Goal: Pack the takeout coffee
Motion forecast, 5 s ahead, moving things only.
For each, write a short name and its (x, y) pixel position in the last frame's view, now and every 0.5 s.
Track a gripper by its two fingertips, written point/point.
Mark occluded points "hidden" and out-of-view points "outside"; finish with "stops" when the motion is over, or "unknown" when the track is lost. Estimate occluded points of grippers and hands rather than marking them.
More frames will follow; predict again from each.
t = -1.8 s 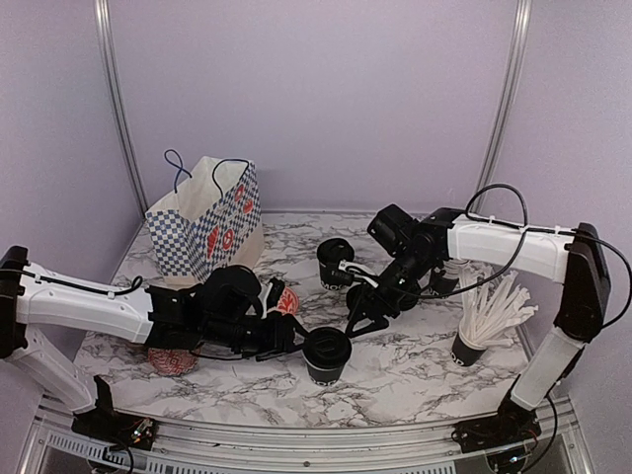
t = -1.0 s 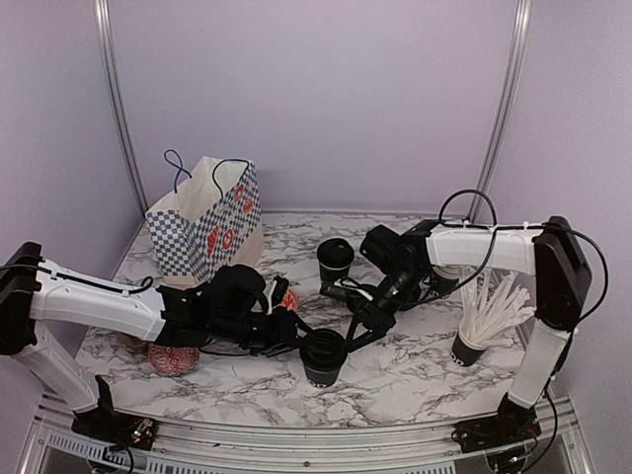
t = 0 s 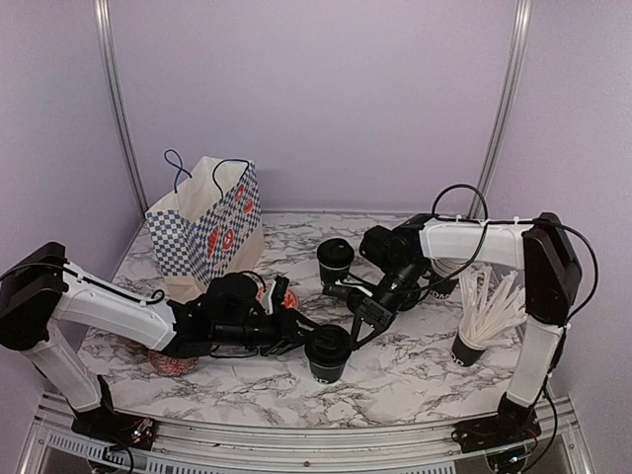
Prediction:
black lidded coffee cup: (328, 353) (329, 359) (334, 358) (334, 357) (335, 361) (338, 363) (340, 364) (342, 362) (344, 358) (344, 384) (350, 428)
robot's left gripper: (314, 340)/(321, 335) (303, 350)/(322, 345) (281, 332)/(298, 327) (296, 353)/(307, 348) (305, 357)/(314, 352) (311, 357)/(318, 353) (314, 358)/(320, 355) (317, 357)/(321, 355) (322, 354)/(327, 353) (296, 365)/(314, 366) (278, 352)/(308, 357)
robot's right gripper: (352, 346)/(353, 345) (344, 325)/(346, 320) (348, 323)/(350, 315) (354, 338)/(355, 332) (355, 343)/(355, 337) (362, 356)/(362, 351) (364, 360)/(365, 357) (366, 359)/(369, 358) (370, 355)/(374, 355) (356, 328)/(358, 322) (371, 344)/(364, 320)

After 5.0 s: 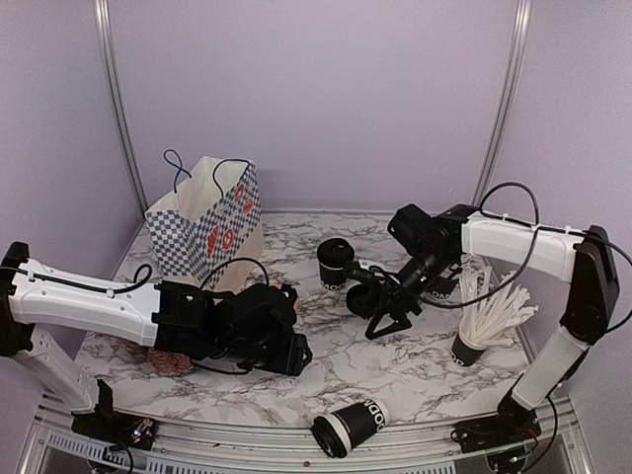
black lidded coffee cup: (349, 427) (365, 443) (365, 444) (345, 423) (328, 388) (317, 358) (314, 360) (308, 366) (304, 370) (310, 371) (319, 371)
robot's left gripper: (282, 353)/(310, 358) (244, 330)/(279, 335) (242, 328)/(277, 332) (238, 326)/(272, 330) (221, 314)/(250, 325) (269, 335)/(294, 360) (283, 342)/(305, 372) (275, 351)/(299, 379) (275, 359)/(300, 387) (283, 357)/(306, 385) (300, 354)/(323, 384)
robot's right gripper: (368, 337)/(363, 318) (388, 438)/(360, 399) (391, 455)/(359, 419) (364, 448)/(346, 422) (333, 389)/(323, 363) (328, 382)/(317, 357) (325, 379)/(314, 354) (310, 389)/(298, 365) (305, 393)/(292, 364) (327, 378)/(312, 346) (344, 369)/(334, 345)

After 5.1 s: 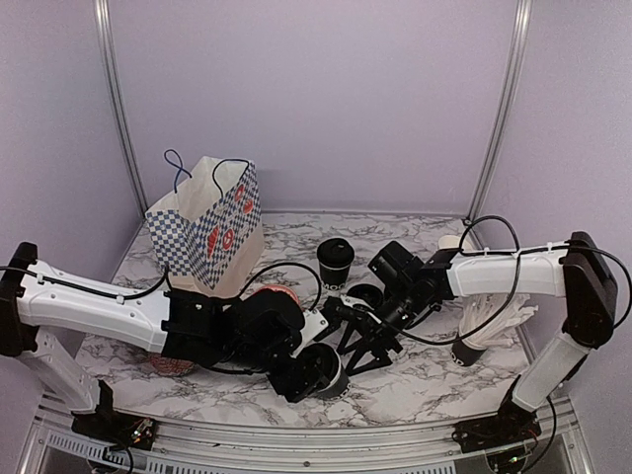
robot's left gripper: (304, 354)/(326, 385) (305, 354)/(328, 386) (302, 350)/(330, 390) (300, 337)/(331, 377) (278, 311)/(312, 321) (288, 337)/(318, 343) (297, 350)/(322, 354) (301, 353)/(324, 356) (302, 353)/(328, 356) (290, 341)/(325, 347) (286, 362)/(310, 364)
robot's right gripper: (347, 372)/(340, 352) (344, 380)/(341, 370) (341, 380)/(339, 370) (346, 376)/(345, 364) (362, 365)/(361, 355) (355, 359)/(352, 355) (349, 358)/(347, 357) (347, 360)/(346, 360) (344, 362)/(344, 364) (348, 359)/(347, 358) (349, 364)/(348, 363)

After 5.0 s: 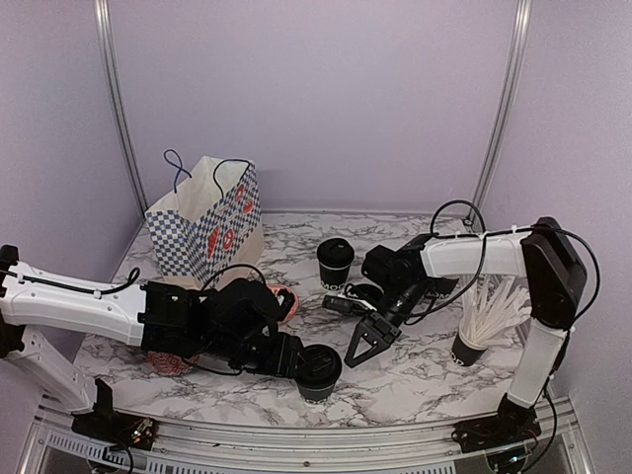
black lidded coffee cup: (318, 372) (320, 373) (322, 376) (322, 375) (322, 366) (335, 361) (335, 362) (340, 369) (346, 376) (344, 378) (341, 393)
robot's left gripper: (286, 362)/(310, 364) (295, 368)/(316, 369) (301, 368)/(320, 370) (304, 368)/(322, 369) (297, 357)/(320, 358) (290, 328)/(324, 336) (284, 356)/(307, 357) (298, 342)/(316, 339) (302, 359)/(317, 357) (292, 361)/(308, 360) (294, 377)/(310, 379)
robot's right gripper: (349, 365)/(348, 363) (344, 367)/(343, 366) (346, 370)/(345, 371) (345, 378)/(346, 379) (340, 351)/(343, 352) (340, 315)/(342, 307) (353, 331)/(355, 321) (351, 339)/(352, 331) (348, 344)/(349, 337) (348, 341)/(349, 334) (346, 351)/(345, 342)

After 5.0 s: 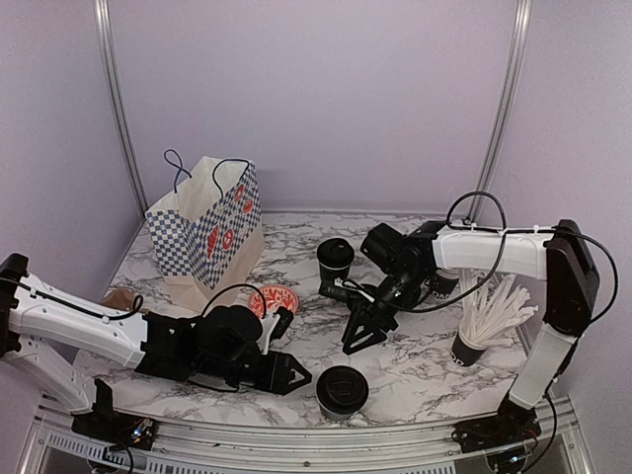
black lidded coffee cup: (341, 393) (339, 389) (337, 385) (338, 382) (337, 381) (331, 378) (327, 378) (322, 378) (318, 379) (315, 379) (311, 381)
robot's left gripper: (294, 376)/(310, 379) (286, 367)/(305, 366) (301, 387)/(316, 384) (309, 391)/(321, 387) (316, 392)/(325, 389) (301, 377)/(312, 373) (299, 367)/(311, 362) (271, 375)/(276, 374) (295, 384)/(296, 384) stops
robot's right gripper: (346, 351)/(345, 342) (365, 345)/(355, 319) (362, 383)/(343, 347) (349, 391)/(333, 358) (347, 389)/(333, 357) (340, 385)/(329, 354) (338, 385)/(328, 355) (331, 386)/(320, 356) (327, 386)/(316, 356) (325, 387)/(314, 358) (311, 398)/(300, 368)

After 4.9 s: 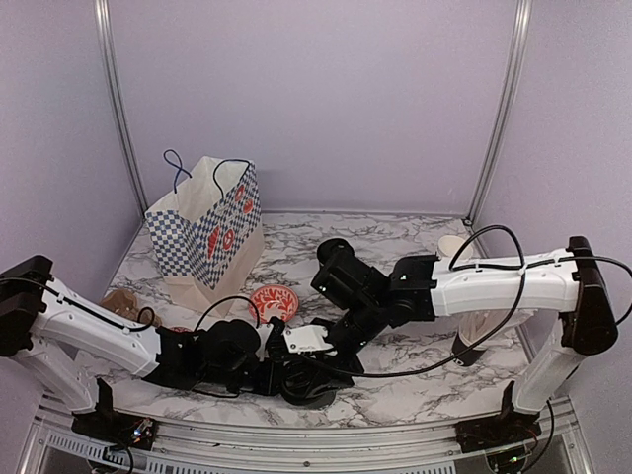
black lidded coffee cup: (308, 383) (318, 376) (327, 370) (328, 370) (331, 367) (335, 364) (339, 363) (339, 363) (339, 346) (328, 308) (321, 291)
robot's left gripper: (296, 382)/(296, 382) (293, 365)/(299, 366) (306, 362)/(313, 359) (296, 368)/(304, 362) (301, 370)/(307, 366) (312, 369)/(316, 366) (321, 367)/(323, 364) (317, 373)/(324, 363) (298, 326)/(312, 317) (268, 313)/(285, 307) (249, 307)/(270, 302)
robot's right gripper: (311, 398)/(301, 367) (333, 381)/(325, 352) (338, 376)/(331, 347) (338, 376)/(331, 347) (337, 376)/(330, 347) (340, 375)/(334, 347) (345, 374)/(339, 346) (345, 373)/(339, 345) (343, 352)/(340, 325) (330, 302)/(334, 279) (318, 284)/(325, 263)

